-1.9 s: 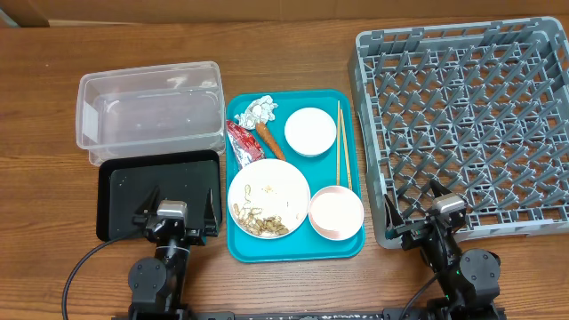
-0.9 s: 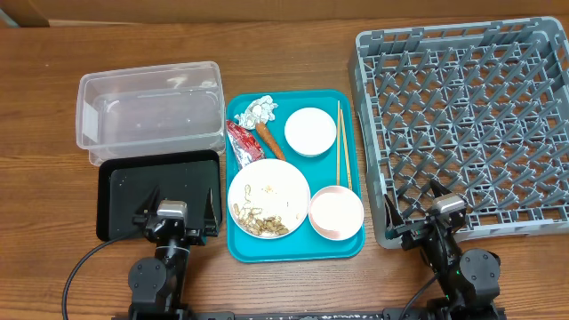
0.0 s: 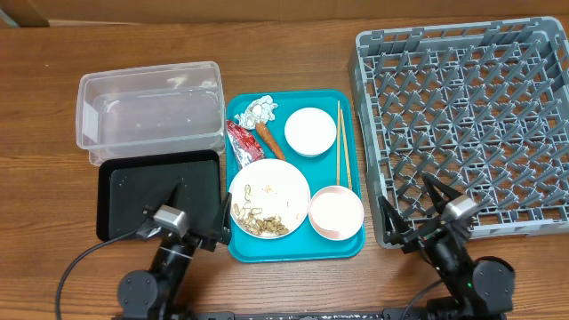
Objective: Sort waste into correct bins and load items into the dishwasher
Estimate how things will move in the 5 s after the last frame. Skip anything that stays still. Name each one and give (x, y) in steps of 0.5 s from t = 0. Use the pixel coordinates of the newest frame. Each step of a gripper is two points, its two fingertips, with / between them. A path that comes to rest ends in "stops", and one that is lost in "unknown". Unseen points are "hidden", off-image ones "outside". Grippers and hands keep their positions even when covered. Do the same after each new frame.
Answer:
white cup: (336, 212) (336, 212) (336, 212) (336, 212) (336, 212) (336, 212) (336, 212) (322, 182) (316, 145) (317, 130) (321, 131)
robot's left gripper: (181, 178)/(227, 192) (182, 150)/(231, 167) (223, 143)/(258, 149) (274, 179)/(314, 202) (300, 182)/(325, 194) (312, 197)/(323, 202) (322, 202)/(322, 202) (308, 182)/(308, 182) (284, 130)/(284, 130) (302, 127)/(302, 127) (305, 129)/(305, 129)
robot's right gripper: (381, 194)/(425, 172) (387, 169)/(432, 157) (373, 161)/(414, 155) (399, 158)/(441, 174) (402, 161)/(445, 180) (402, 162)/(445, 181) (402, 162)/(445, 181) (402, 160)/(445, 179) (361, 151)/(389, 144) (320, 172)/(334, 148) (316, 155)/(333, 129)

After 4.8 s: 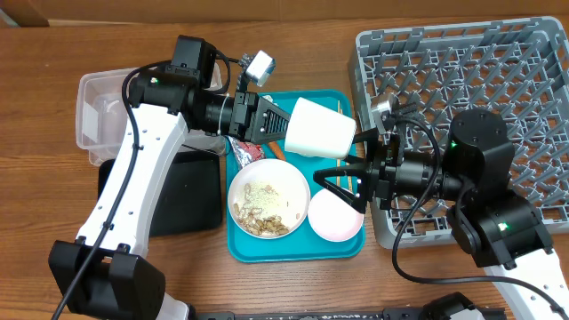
white cup: (320, 130) (322, 132) (319, 136) (318, 137) (317, 136) (323, 138) (424, 125) (480, 154) (465, 171) (456, 178) (454, 177)
robot's left gripper: (305, 128)/(305, 128) (305, 129)/(305, 129) (305, 129)/(305, 129) (305, 129)/(305, 129) (305, 128)/(305, 128) (305, 130)/(305, 125) (294, 129)/(299, 123) (290, 131)/(300, 126) (288, 134)/(300, 129) (292, 140)/(307, 136) (279, 139)/(310, 141)
robot's right gripper: (314, 168)/(327, 141) (323, 144)/(338, 119) (326, 145)/(337, 127) (325, 149)/(336, 129) (320, 149)/(329, 132) (332, 148)/(341, 131) (431, 127)/(445, 131) (479, 164)/(497, 187) (464, 177)/(483, 199) (455, 166)/(485, 192) (443, 130)/(474, 148)

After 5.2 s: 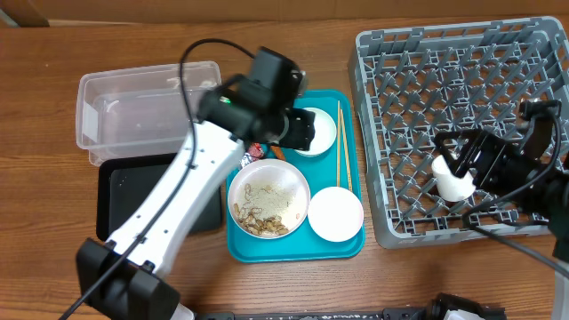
white bowl: (310, 132) (310, 132) (310, 132) (310, 132) (310, 132) (311, 131) (311, 131) (396, 89) (500, 52) (480, 64) (472, 77)
robot's left gripper: (284, 129)/(312, 133) (280, 135)/(303, 136) (234, 133)/(268, 129) (155, 170)/(211, 155) stops
robot's right gripper: (431, 138)/(465, 149) (418, 150)/(449, 160) (361, 143)/(395, 144) (332, 135)/(355, 137) (326, 139)/(340, 139) (333, 141)/(333, 141) (338, 132)/(338, 132) (447, 66)/(447, 66) (509, 66)/(510, 66) (491, 73)/(491, 73) (486, 83)/(486, 83)

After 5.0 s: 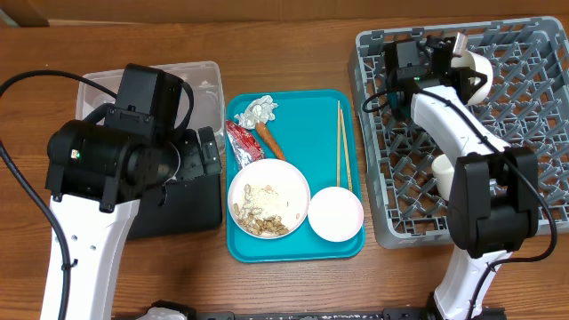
white bowl: (472, 77) (462, 78) (441, 83) (420, 88) stops
robot's right gripper: (486, 83)/(486, 83) (473, 82)/(474, 82) (417, 91)/(446, 80) (370, 99)/(414, 90) (336, 197)/(368, 190) (334, 233)/(361, 231) (339, 239)/(363, 238) (343, 236)/(365, 235) (348, 232)/(368, 235) (351, 225)/(365, 227) (363, 227)/(363, 227)

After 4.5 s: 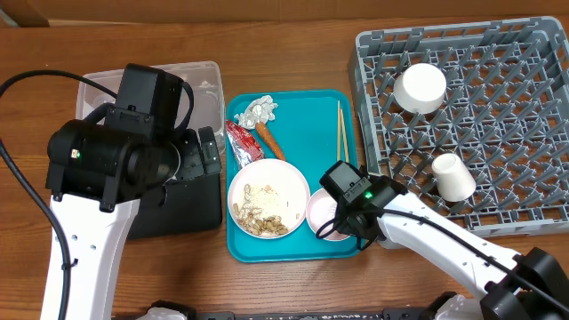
pink bowl: (333, 213) (334, 203) (341, 166) (447, 77) (521, 64) (528, 66) (524, 73) (519, 80) stops
robot's right gripper: (351, 225)/(365, 227) (363, 227)/(363, 227) (366, 171)/(366, 171) (461, 82)/(461, 82) (547, 77)/(547, 77) (534, 62)/(534, 62) (535, 73)/(535, 73) (532, 75)/(532, 75) (524, 76)/(525, 76) (534, 67)/(534, 67) (528, 75)/(529, 75)

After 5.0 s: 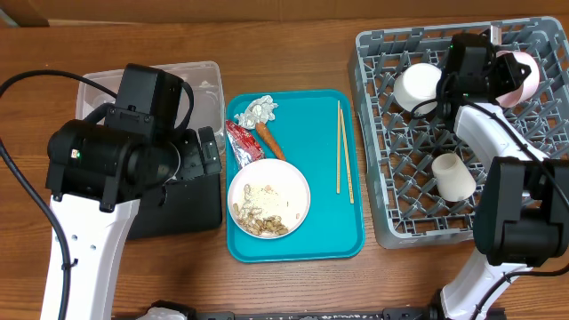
pink bowl: (517, 79) (509, 78) (502, 77) stops
robot's right gripper: (528, 75)/(529, 75) (504, 77)/(512, 72) (479, 64)/(513, 49) (427, 58)/(457, 38) (382, 49)/(420, 36) (353, 84)/(391, 61) (303, 151)/(342, 139) (322, 158)/(341, 158) (325, 162)/(342, 163) (332, 172)/(342, 171) (340, 178)/(340, 178)

